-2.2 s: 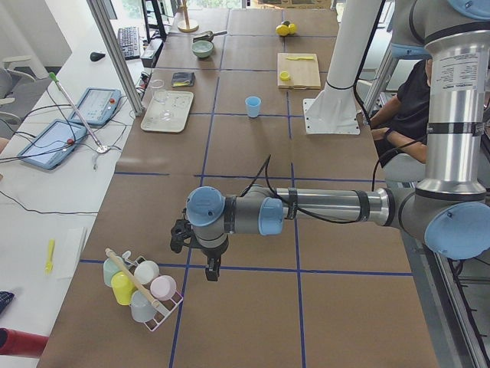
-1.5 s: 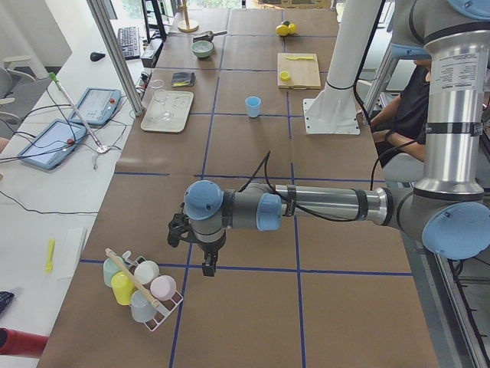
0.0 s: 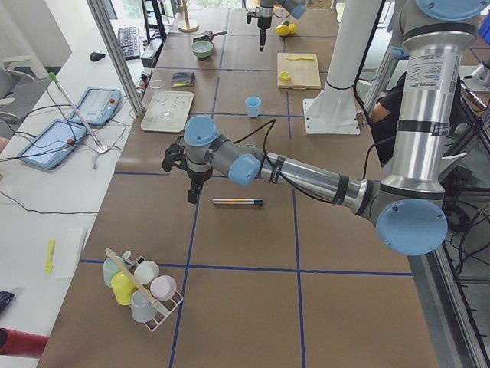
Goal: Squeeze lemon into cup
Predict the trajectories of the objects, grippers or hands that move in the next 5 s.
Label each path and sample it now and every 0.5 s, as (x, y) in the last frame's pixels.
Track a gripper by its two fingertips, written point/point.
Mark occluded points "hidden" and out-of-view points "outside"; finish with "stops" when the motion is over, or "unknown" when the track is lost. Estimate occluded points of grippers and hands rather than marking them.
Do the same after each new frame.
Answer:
robot's left gripper: (195, 201)/(204, 179) (206, 195)/(212, 174) stops
robot's right gripper: (262, 53)/(262, 47) (275, 71)/(274, 63) (283, 78)/(282, 69) (285, 80)/(284, 71) stops

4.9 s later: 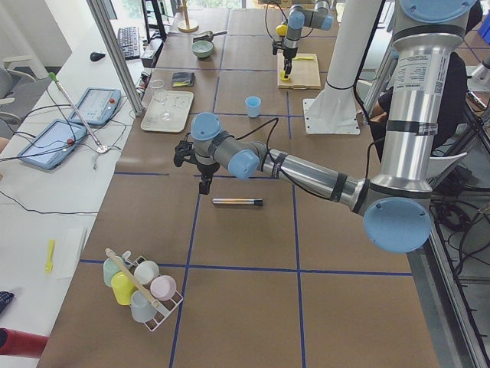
yellow lemon slice: (283, 74) (282, 71) (279, 68) (273, 68) (265, 73) (259, 79) (256, 87) (252, 94) (250, 99) hidden hidden
robot's right gripper: (286, 79)/(285, 73) (285, 78)/(284, 72) (281, 74)/(281, 69) (273, 70)/(274, 65) (267, 75)/(268, 70) (260, 89)/(261, 83) (255, 99)/(256, 92) (253, 102)/(255, 95) (253, 103)/(254, 96) (252, 102)/(254, 92) (242, 82)/(244, 72)

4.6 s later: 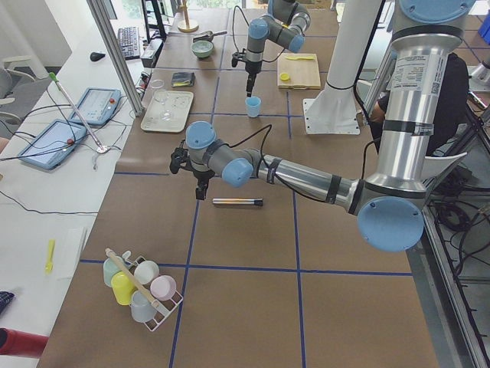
steel muddler with black tip: (237, 202) (237, 202) (237, 202) (237, 202) (237, 202) (237, 199) (236, 195) (235, 190) (229, 149) (226, 115) (233, 100)
robot's left gripper: (203, 197)/(209, 176) (215, 196)/(217, 176) (233, 198)/(234, 179) (237, 211)/(239, 193) (232, 212)/(235, 195) (232, 211)/(234, 197) (233, 205)/(234, 199) (223, 184)/(225, 179) (209, 155)/(212, 151) (221, 111)/(223, 107) (224, 79)/(226, 75)
robot's right gripper: (249, 98)/(252, 88) (239, 75)/(241, 65) (234, 58)/(235, 49) (230, 35)/(230, 29) (230, 27)/(229, 21) (230, 26)/(229, 21) (230, 26)/(229, 20) (232, 24)/(231, 18) (240, 18)/(240, 12) (246, 12)/(246, 5) (251, 7)/(251, 1)

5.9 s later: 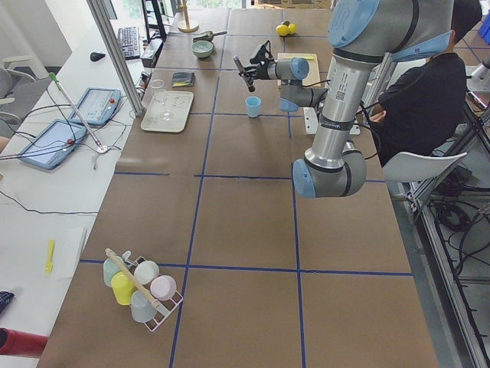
steel muddler with black tip: (244, 74) (246, 79) (246, 85) (246, 91) (243, 91) (236, 82) (229, 77) (225, 111) (225, 145) (233, 178) (235, 188)
robot's left gripper: (239, 74)/(242, 69) (241, 80)/(244, 76) (241, 85)/(244, 80) (241, 92)/(243, 88) (242, 94)/(244, 91) (237, 77)/(240, 74) (217, 83)/(221, 79) (214, 122)/(216, 118) (220, 152)/(222, 148) (227, 182)/(229, 177) (233, 199)/(233, 194)

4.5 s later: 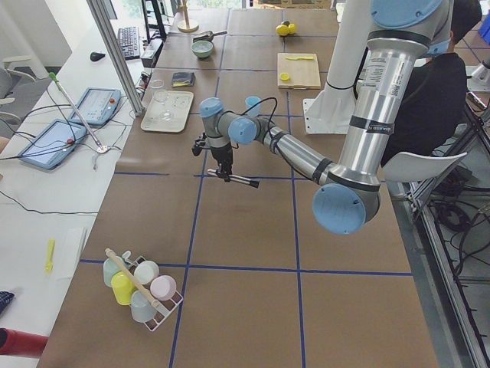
steel muddler with black tip: (233, 178) (235, 188) (237, 197) (238, 205) (239, 214) hidden hidden hidden hidden hidden hidden
robot's left gripper: (227, 182)/(229, 177) (233, 199)/(233, 194) (235, 216)/(236, 211) (232, 220)/(234, 207) (206, 206)/(211, 187) (184, 224)/(194, 202) (197, 264)/(206, 238) (199, 268)/(208, 241) stops

